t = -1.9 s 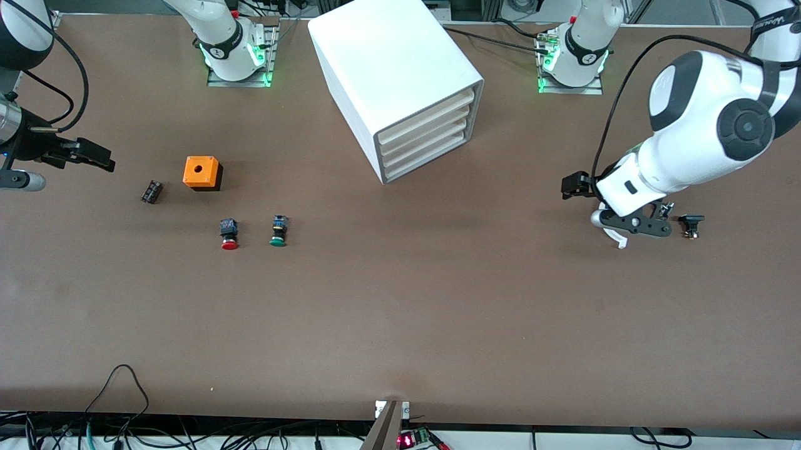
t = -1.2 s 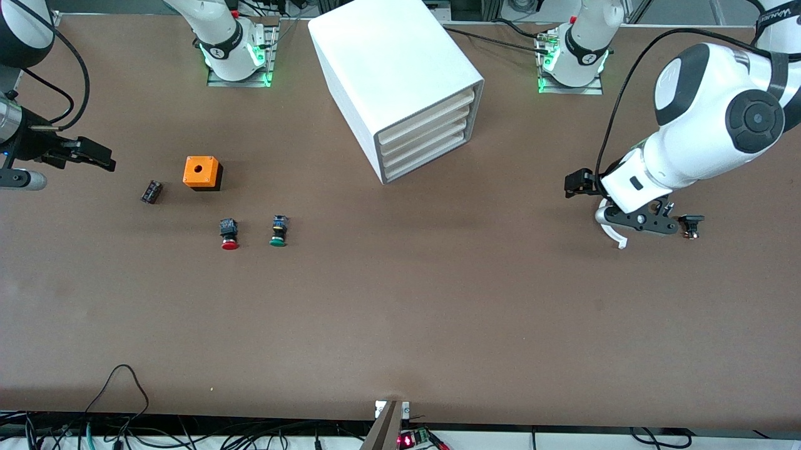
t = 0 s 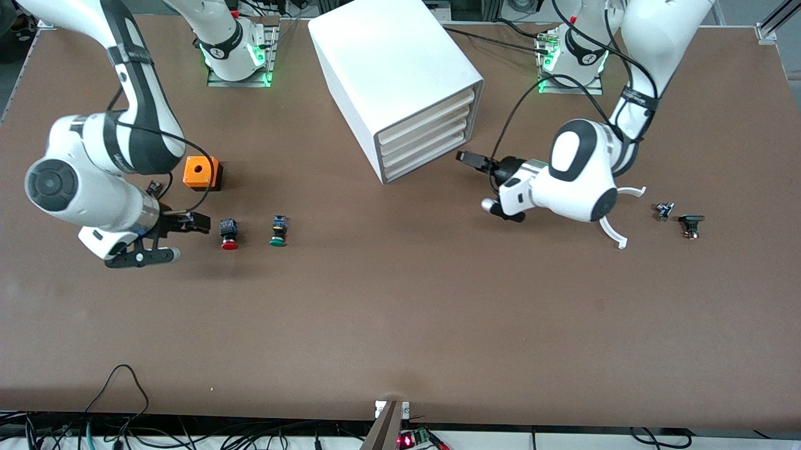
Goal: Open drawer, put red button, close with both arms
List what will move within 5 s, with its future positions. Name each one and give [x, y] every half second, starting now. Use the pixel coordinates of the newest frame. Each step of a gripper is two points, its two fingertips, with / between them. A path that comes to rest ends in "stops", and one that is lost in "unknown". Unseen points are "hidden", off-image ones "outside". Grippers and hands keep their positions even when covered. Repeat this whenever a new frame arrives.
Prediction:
red push button: [229, 234] [229, 234] [229, 234] [229, 234] [229, 234] [229, 236] [229, 244] [222, 254] [291, 234] [374, 204] [434, 173]
white drawer: [411, 100] [411, 100] [411, 100] [411, 100] [438, 144] [444, 157] stops
robot's left gripper: [457, 155]/[480, 165] [428, 128]/[450, 139] [427, 126]/[441, 133] [428, 127]/[436, 131] [466, 172]/[472, 174] [493, 215]/[514, 220] [548, 222]/[580, 233] [648, 167]/[695, 179] [698, 159]/[749, 166] [710, 160]/[761, 166] [717, 166]/[770, 172]
robot's right gripper: [167, 234]/[205, 230] [192, 241]/[227, 238] [202, 237]/[235, 234] [208, 233]/[240, 228] [212, 229]/[240, 224] [221, 227]/[235, 225] [221, 238]/[235, 236] [206, 250]/[223, 246] [277, 234]/[294, 223] [364, 210]/[373, 194] [420, 188]/[420, 174]

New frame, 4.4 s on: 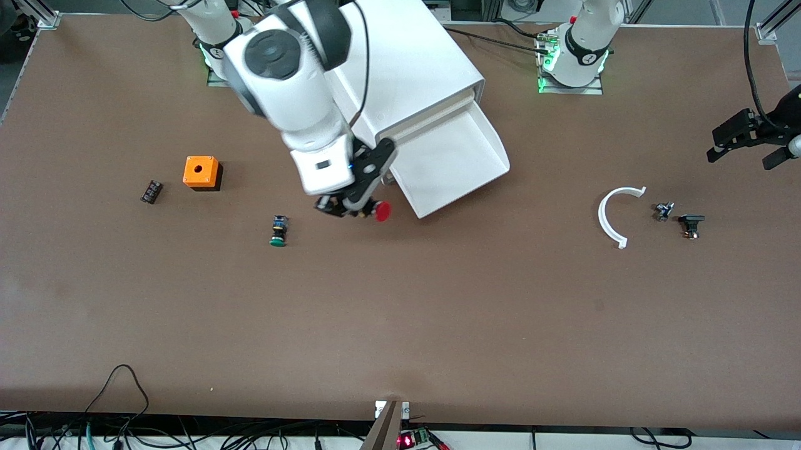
red push button: [367, 207] [433, 173] [441, 167] [441, 159] [440, 159] [439, 163] [439, 166] [439, 166] [436, 161] [425, 143] hidden
white drawer: [444, 157] [444, 157] [444, 157] [444, 157] [444, 157] [444, 157] [444, 157] [444, 157] [441, 152] [430, 134] [421, 118]
robot's left gripper: [710, 159]/[761, 166] [718, 166]/[771, 172] [713, 168]/[766, 174] [709, 171]/[761, 178] [717, 175]/[770, 181] [704, 183]/[756, 191] [630, 212]/[675, 221] [535, 236]/[572, 237] [489, 227]/[522, 223] [453, 191]/[486, 191] [428, 152]/[460, 157]
robot's right gripper: [355, 214]/[366, 198] [417, 189]/[418, 174] [428, 188]/[425, 174] [430, 172]/[425, 158] [429, 174]/[424, 161] [436, 182]/[428, 152] [410, 204]/[413, 167] [284, 254]/[324, 225] [171, 243]/[219, 242] [61, 209]/[110, 223] [40, 188]/[89, 202]

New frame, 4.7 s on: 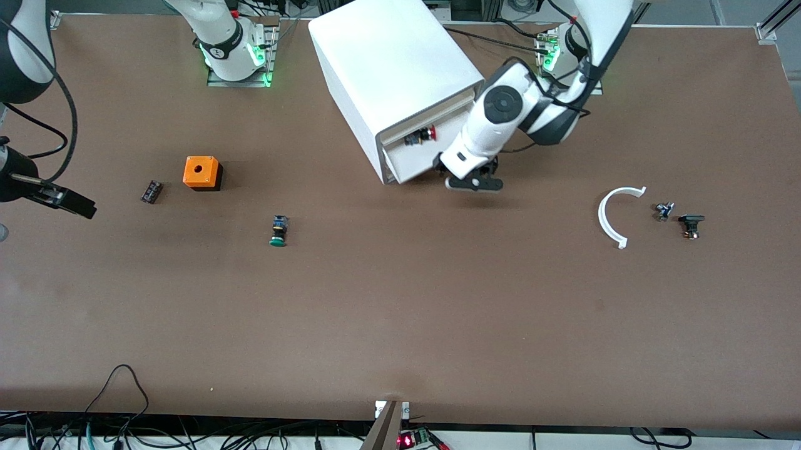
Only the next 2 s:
white drawer: [425, 126] [418, 112] [411, 100] stops
robot's left gripper: [441, 173]/[474, 175] [432, 156]/[465, 160] [497, 204]/[533, 201] [609, 166]/[656, 173] [654, 143]/[707, 151]
robot's right gripper: [42, 197]/[91, 213] [46, 176]/[93, 188] [47, 160]/[96, 166] stops

